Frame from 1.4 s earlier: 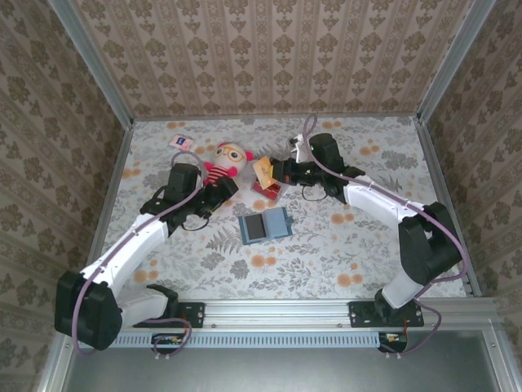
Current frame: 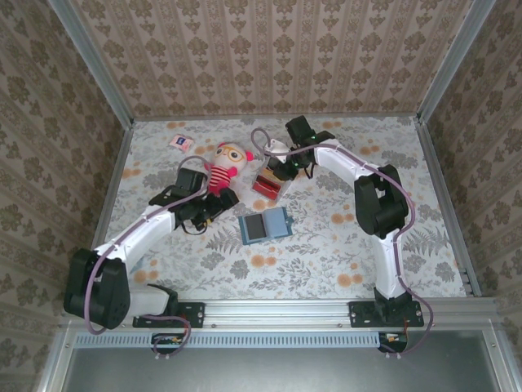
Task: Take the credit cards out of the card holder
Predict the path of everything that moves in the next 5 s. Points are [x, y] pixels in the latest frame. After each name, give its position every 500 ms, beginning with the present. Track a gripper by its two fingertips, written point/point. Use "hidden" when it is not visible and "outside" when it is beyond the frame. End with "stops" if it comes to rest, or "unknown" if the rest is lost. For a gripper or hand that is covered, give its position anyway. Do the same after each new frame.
robot's left gripper: [213, 218]/[234, 203] [215, 220]/[237, 204] [234, 222]/[249, 213] [242, 224]/[251, 218] [247, 224]/[254, 219] [247, 226]/[253, 222] [247, 226]/[253, 222] [247, 226]/[253, 222] [241, 228]/[246, 224] stops
robot's right gripper: [276, 175]/[278, 171] [275, 167]/[283, 160] [290, 182]/[302, 181] [264, 218]/[271, 219] [263, 224]/[267, 225] [263, 227]/[266, 228] stops

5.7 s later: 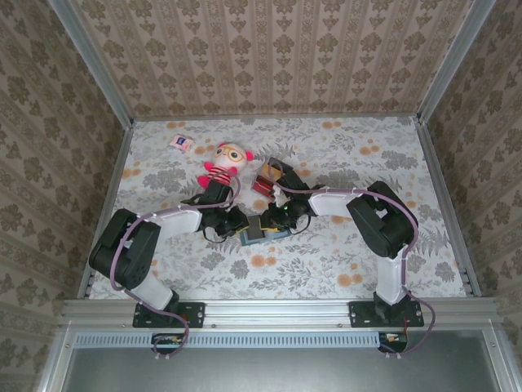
black credit card: [254, 228] [254, 227] [257, 230] [259, 229] [261, 229] [263, 229] [264, 228] [270, 221] [273, 200] [267, 183] [265, 176]
robot's left gripper: [244, 228]/[247, 226] [243, 227]/[245, 225] [239, 225]/[242, 222] [250, 229]/[251, 228] [249, 229]/[249, 229] [249, 228]/[249, 228] [248, 228]/[249, 228] [247, 228]/[249, 227] [247, 199]/[263, 193] [261, 177]/[266, 171] [262, 170]/[262, 169]
robot's right gripper: [260, 228]/[265, 230] [262, 229]/[262, 229] [266, 231]/[267, 232] [269, 230]/[269, 230] [272, 228]/[273, 228] [270, 230]/[275, 231] [268, 230]/[271, 231] [280, 227]/[280, 227] [280, 201]/[280, 201] [273, 184]/[274, 185] [267, 172]/[270, 176]

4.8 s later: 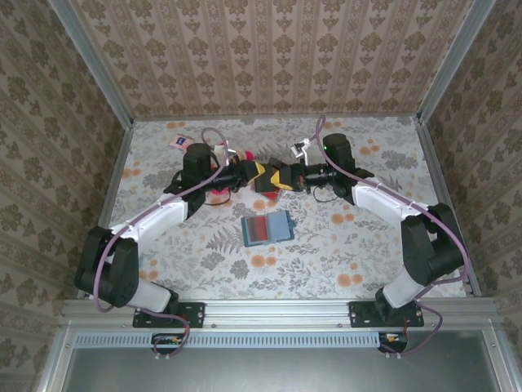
black credit card: [266, 178] [263, 174] [263, 171] [283, 149] [284, 154] [282, 158] [280, 162] stops
robot's left gripper: [263, 171]/[263, 171] [260, 166]/[260, 166] [251, 172]/[256, 165] [219, 181]/[241, 169] [210, 188]/[235, 178] [209, 193]/[234, 183] [211, 195]/[235, 184] [213, 197]/[237, 186] [225, 218]/[246, 208] [240, 223]/[251, 217] [245, 228]/[253, 224]
robot's right gripper: [271, 181]/[272, 181] [265, 170]/[267, 175] [266, 169]/[267, 169] [287, 149]/[288, 149] [286, 153]/[287, 152] [283, 163]/[284, 163] [282, 162]/[283, 161] [279, 156]/[285, 150] [291, 164]/[307, 161] [279, 206]/[291, 207] [275, 220]/[285, 221]

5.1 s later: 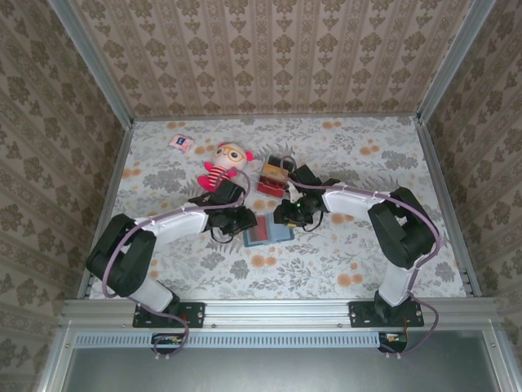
red credit card: [258, 229] [258, 229] [258, 229] [259, 228] [260, 227] [261, 226] [268, 226] [274, 226] stops
robot's left gripper: [245, 228]/[253, 224] [247, 229]/[255, 225] [246, 230]/[254, 227] [248, 231]/[255, 227] [253, 228]/[261, 224] [258, 227]/[265, 222] [265, 222]/[273, 217] [273, 218]/[287, 211] [258, 219]/[269, 212] [264, 222]/[272, 217] [266, 224]/[273, 220]
robot's right gripper: [276, 222]/[285, 224] [276, 224]/[285, 225] [276, 225]/[285, 225] [276, 225]/[285, 226] [276, 225]/[285, 226] [276, 225]/[285, 226] [285, 207]/[297, 210] [293, 202]/[305, 205] [285, 213]/[291, 215] [285, 222]/[289, 223] [285, 223]/[289, 225]

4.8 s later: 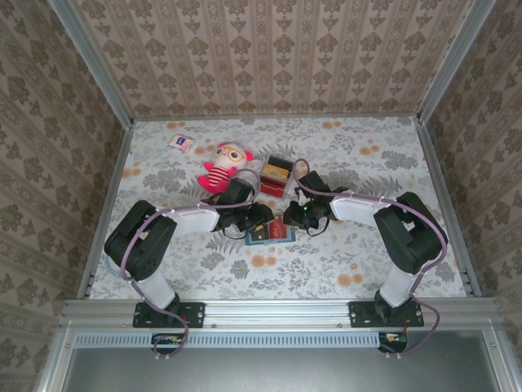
red credit card: [277, 227] [277, 227] [277, 227] [277, 226] [264, 225] [256, 217] [256, 206] [257, 195] [267, 189] [273, 163] [273, 172]
robot's left gripper: [265, 224]/[272, 219] [267, 224]/[273, 220] [268, 224]/[272, 221] [269, 223]/[269, 223] [259, 221]/[260, 221] [248, 213]/[248, 213] [250, 194]/[250, 194] [248, 192]/[248, 192] [223, 211]/[239, 199] [200, 220]/[224, 207] [200, 219]/[225, 207]
robot's right gripper: [285, 223]/[289, 224] [284, 224]/[289, 225] [284, 224]/[289, 225] [284, 223]/[289, 225] [283, 221]/[289, 223] [271, 206]/[281, 211] [263, 197]/[270, 204] [264, 192]/[265, 194] [271, 189]/[271, 189] [279, 162]/[280, 162] [276, 171]/[277, 170]

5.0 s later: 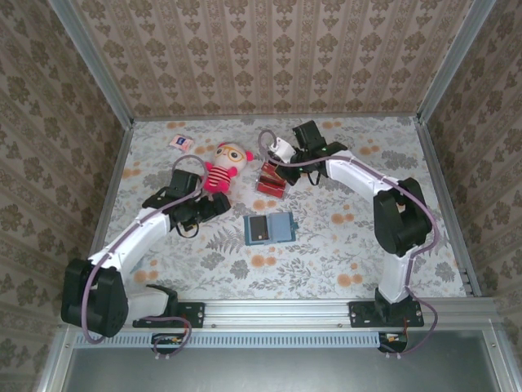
red credit card: [273, 172] [272, 180] stops
robot's left gripper: [200, 219]/[225, 207] [204, 221]/[228, 209] [205, 221]/[229, 209] [205, 221]/[229, 209] [208, 219]/[231, 207] [224, 222]/[244, 213] [241, 229]/[251, 224] [246, 228]/[250, 227] stops
robot's right gripper: [276, 171]/[277, 171] [274, 179]/[274, 179] [273, 182]/[273, 182] [273, 185]/[274, 181] [269, 170]/[277, 162] [278, 188]/[293, 187] [267, 218]/[275, 220] [266, 225]/[271, 227] [266, 228]/[271, 229] stops

